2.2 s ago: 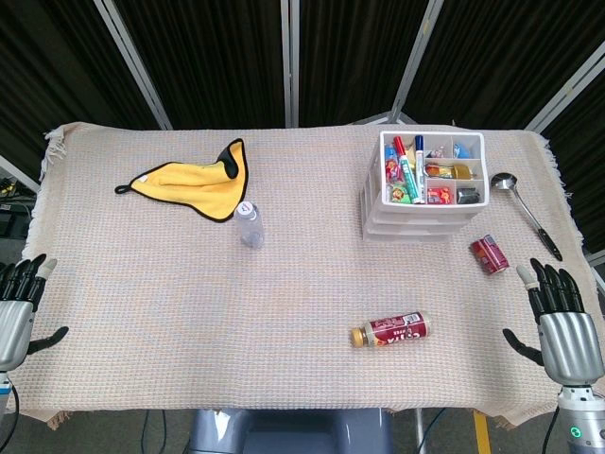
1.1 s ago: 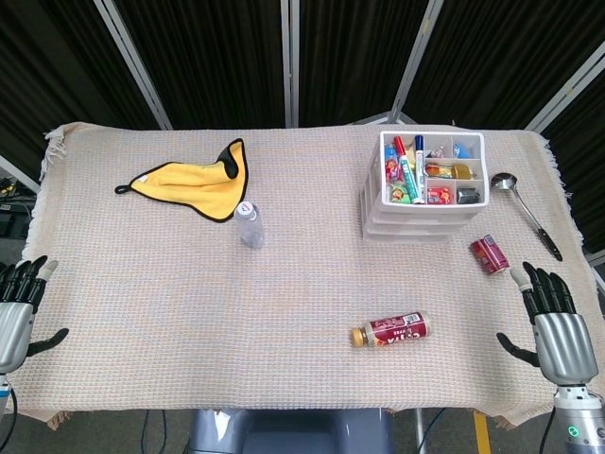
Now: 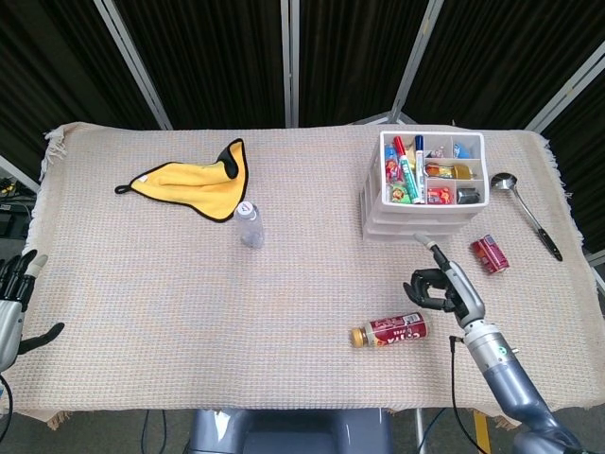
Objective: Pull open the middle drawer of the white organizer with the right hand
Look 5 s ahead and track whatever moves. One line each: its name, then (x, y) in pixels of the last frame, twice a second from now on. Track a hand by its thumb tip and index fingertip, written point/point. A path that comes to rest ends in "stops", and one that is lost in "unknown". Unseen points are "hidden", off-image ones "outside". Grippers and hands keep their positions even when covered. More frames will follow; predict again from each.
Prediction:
clear plastic drawer: (419, 197) (419, 197) (419, 197) (419, 197) (418, 196) (417, 197) (415, 201) (413, 209) (410, 217) (406, 228) (406, 228)
white ornament with black loop: hidden hidden hidden hidden hidden hidden hidden (427, 223) (423, 232) (415, 244) (415, 244)
left hand: (62, 325)/(45, 256) (61, 324)/(44, 256) (63, 325)/(47, 256) (65, 326)/(50, 257) (67, 327)/(55, 258) (69, 327)/(57, 259) stops
right hand: (405, 284)/(417, 236) (393, 272)/(405, 231) (396, 263)/(409, 225) (400, 254)/(413, 221) (399, 249)/(419, 221) (397, 249)/(418, 222) (395, 253)/(414, 226) (390, 264)/(409, 236) (385, 278)/(402, 247) (379, 295)/(395, 259) (385, 297)/(403, 257)

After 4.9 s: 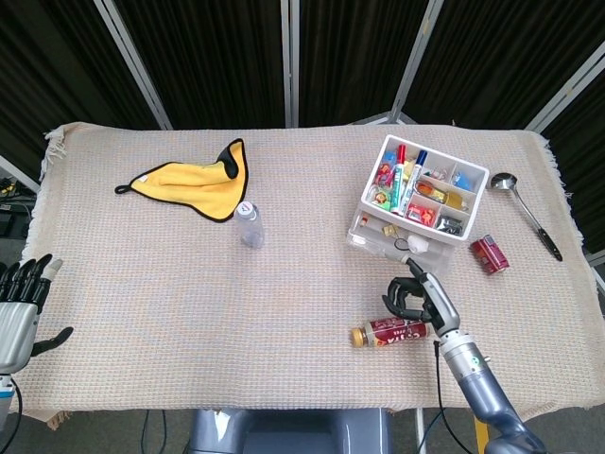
clear plastic drawer: (406, 228) (406, 228) (406, 228) (406, 231) (404, 238) (399, 247) stops
white ornament with black loop: (415, 244) (415, 244) (415, 244) (416, 248) (413, 255) (407, 265) stops
small white ball: hidden hidden hidden hidden hidden hidden (410, 239) (396, 241) (391, 240) (395, 245) (395, 245)
left hand: (72, 328)/(61, 260) (71, 329)/(59, 260) (71, 329)/(60, 260) (70, 329)/(59, 261) (70, 329)/(58, 261) (70, 329)/(58, 261) (70, 329)/(58, 261) (69, 329)/(57, 261) (67, 329)/(53, 260) (65, 328)/(50, 259) (64, 328)/(47, 259)
right hand: (384, 297)/(402, 258) (391, 299)/(409, 254) (408, 291)/(423, 247) (409, 290)/(422, 257) (407, 299)/(419, 266) (399, 311)/(410, 277) (395, 317)/(405, 281) (391, 322)/(397, 271) (389, 327)/(396, 272) (406, 320)/(418, 251) (418, 303)/(432, 231)

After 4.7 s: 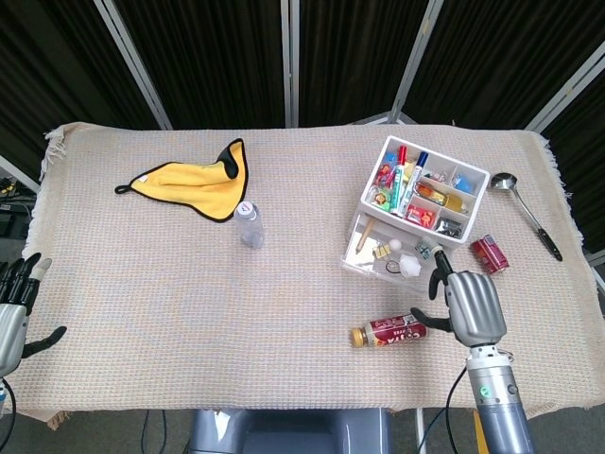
white ornament with black loop: (407, 266) (407, 266) (407, 266) (407, 266) (407, 266) (407, 267) (405, 267) (399, 267) (402, 265) (415, 267) (460, 268)
small white ball: (395, 245) (395, 245) (395, 245) (395, 245) (395, 245) (394, 245) (393, 246) hidden hidden (407, 281) (416, 288)
right hand: (412, 310)/(425, 240) (423, 298)/(437, 224) (419, 281)/(423, 238) (410, 275)/(406, 236) (413, 277)/(406, 238) (413, 280)/(403, 244) (407, 282)/(397, 250) (398, 278)/(392, 254) (399, 273)/(395, 254) (414, 274)/(411, 255) (458, 275)/(458, 256)

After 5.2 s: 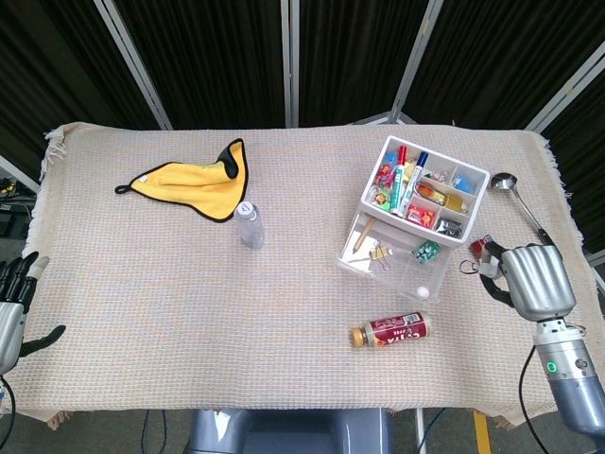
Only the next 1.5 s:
white ornament with black loop: (486, 268) (504, 273) (466, 280) (466, 280)
right hand: (482, 275)/(485, 256) (499, 283)/(504, 261) (498, 288)/(506, 252) (499, 303)/(513, 241)

